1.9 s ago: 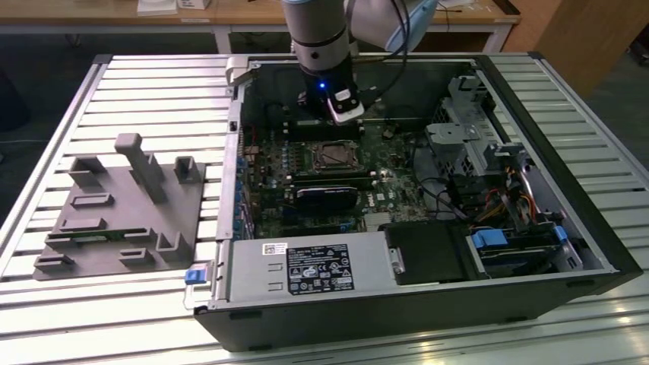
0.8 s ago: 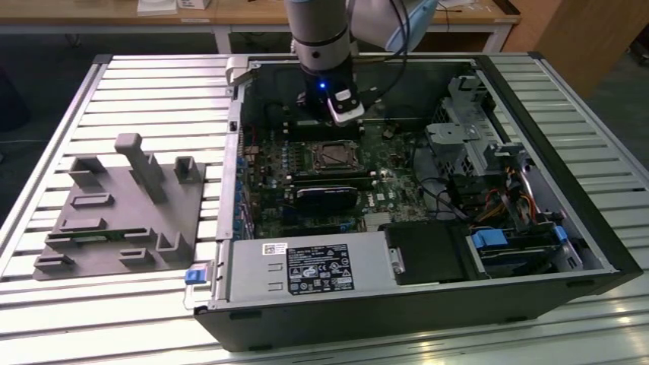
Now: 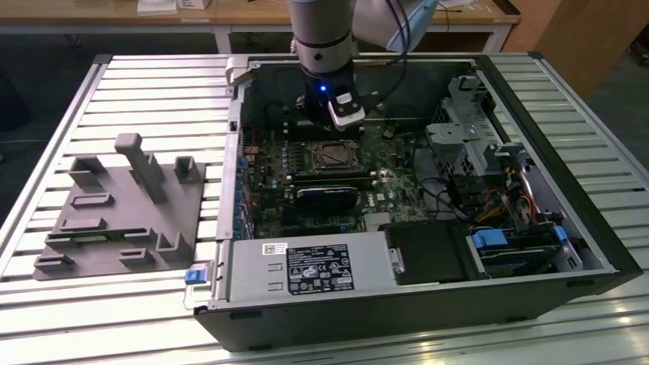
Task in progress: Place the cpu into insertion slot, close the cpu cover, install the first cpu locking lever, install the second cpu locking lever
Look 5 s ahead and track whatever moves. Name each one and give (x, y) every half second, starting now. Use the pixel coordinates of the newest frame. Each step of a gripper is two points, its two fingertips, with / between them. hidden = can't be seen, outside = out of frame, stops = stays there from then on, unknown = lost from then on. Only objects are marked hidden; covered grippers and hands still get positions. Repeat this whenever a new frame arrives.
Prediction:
gripper: (337, 142)/(337, 142) (337, 146)/(337, 146) (337, 149)/(336, 149) (336, 152)/(335, 152) (334, 155)/(334, 155) (334, 156)/(334, 156) (335, 158)/(334, 158) (337, 159)/(337, 159) (337, 158)/(337, 158) (338, 154)/(337, 154) (338, 150)/(338, 150)

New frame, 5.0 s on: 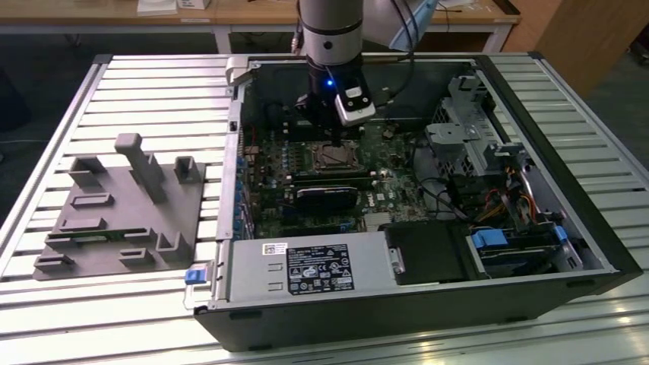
gripper: (338, 150)/(338, 150) (338, 149)/(338, 149) (338, 149)/(338, 149) (339, 150)/(338, 150) (339, 152)/(339, 152) (340, 155)/(339, 155) (340, 158)/(340, 158) (341, 161)/(341, 161) stops

